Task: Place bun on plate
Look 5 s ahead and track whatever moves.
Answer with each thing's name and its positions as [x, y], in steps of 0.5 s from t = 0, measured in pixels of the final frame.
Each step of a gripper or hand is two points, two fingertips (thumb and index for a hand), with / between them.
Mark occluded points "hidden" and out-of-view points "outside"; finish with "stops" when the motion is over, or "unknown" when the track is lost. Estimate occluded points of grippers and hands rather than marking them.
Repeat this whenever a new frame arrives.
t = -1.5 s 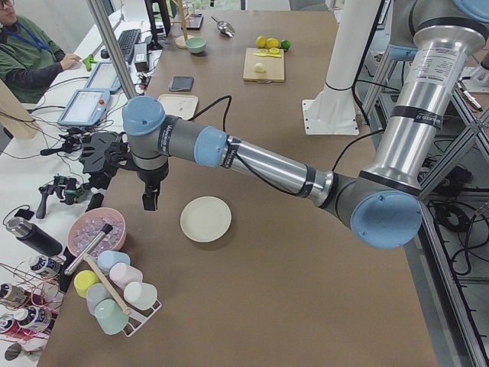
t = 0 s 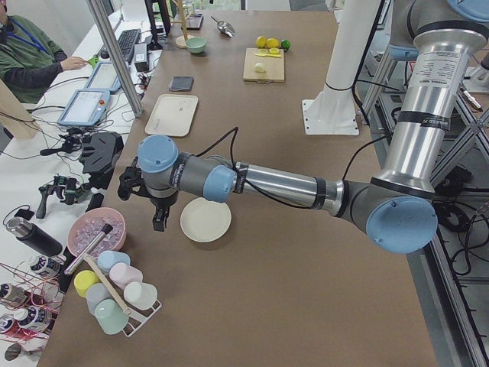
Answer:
round cream plate: [206, 219] [206, 219] [206, 219] [206, 219] [206, 219] [206, 219] [204, 218] [202, 214] [200, 179] [199, 143] [198, 108]
human hand: [83, 59]/[89, 62] [85, 57]/[90, 56] [88, 56]/[93, 54] [92, 56]/[98, 58] [92, 56]/[97, 59] [90, 57]/[96, 57] [81, 57]/[86, 56] [63, 57]/[67, 60] outside outside outside
robot's left gripper: [163, 226]/[170, 200] [174, 234]/[182, 209] [188, 239]/[197, 216] [198, 246]/[208, 225] [201, 249]/[210, 230] [202, 250]/[210, 232] [205, 244]/[207, 239] [198, 235]/[198, 234] [178, 193]/[178, 192] [179, 148]/[180, 147] [199, 125]/[199, 124]

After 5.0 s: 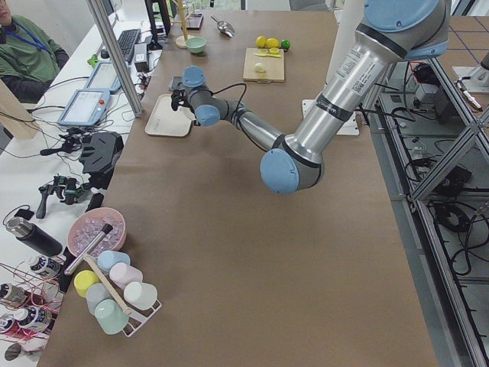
round cream plate: [198, 106] [218, 108] [237, 109] stops
robot's left gripper: [200, 124]/[200, 123] [228, 119]/[228, 118] [237, 121]/[238, 115] [218, 124]/[222, 108] [181, 140]/[189, 123] [155, 168]/[167, 149] [151, 175]/[164, 155] [148, 176]/[161, 156] [148, 179]/[161, 159] [150, 184]/[163, 164] [154, 184]/[167, 164]
robot's right gripper: [211, 9]/[212, 4] [212, 13]/[212, 7] [212, 13]/[212, 7] [212, 17]/[212, 11] [216, 27]/[216, 22] [225, 45]/[225, 39] [241, 57]/[242, 50] [253, 68]/[254, 59] [257, 69]/[259, 60] [258, 71]/[259, 61] [259, 71]/[260, 67]

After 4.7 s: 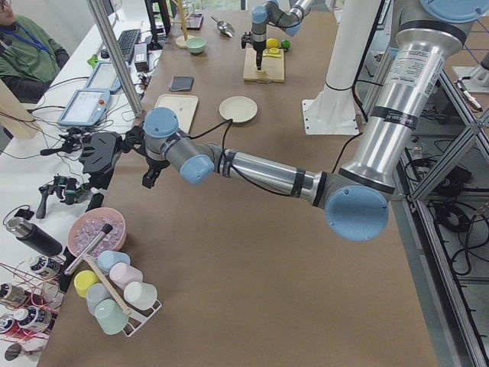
pale yellow bun: [260, 67] [253, 66] [246, 64] [241, 71] [236, 82] [235, 93] [244, 107] [248, 113] stops
robot's left gripper: [151, 185]/[164, 164] [156, 183]/[169, 163] [157, 181]/[170, 161] [157, 181]/[170, 160] [156, 178]/[169, 158] [156, 178]/[169, 158] [157, 180]/[170, 160] [157, 181]/[170, 161] [155, 182]/[167, 162] [138, 179]/[150, 157] [123, 190]/[131, 165]
robot's right gripper: [259, 71]/[260, 63] [258, 68]/[259, 67] [248, 64]/[248, 63] [237, 70]/[237, 70] [232, 82]/[232, 81] [235, 92]/[235, 92] [242, 98]/[240, 94] [242, 96]/[239, 90] [225, 80]/[224, 74] [207, 45]/[207, 38] [205, 18]/[203, 11]

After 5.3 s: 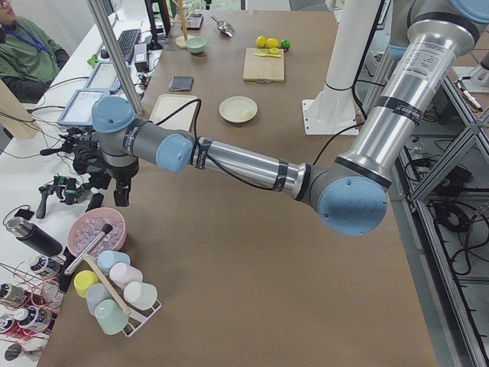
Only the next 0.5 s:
robot's left gripper: [125, 204]/[130, 178] [132, 216]/[134, 189]

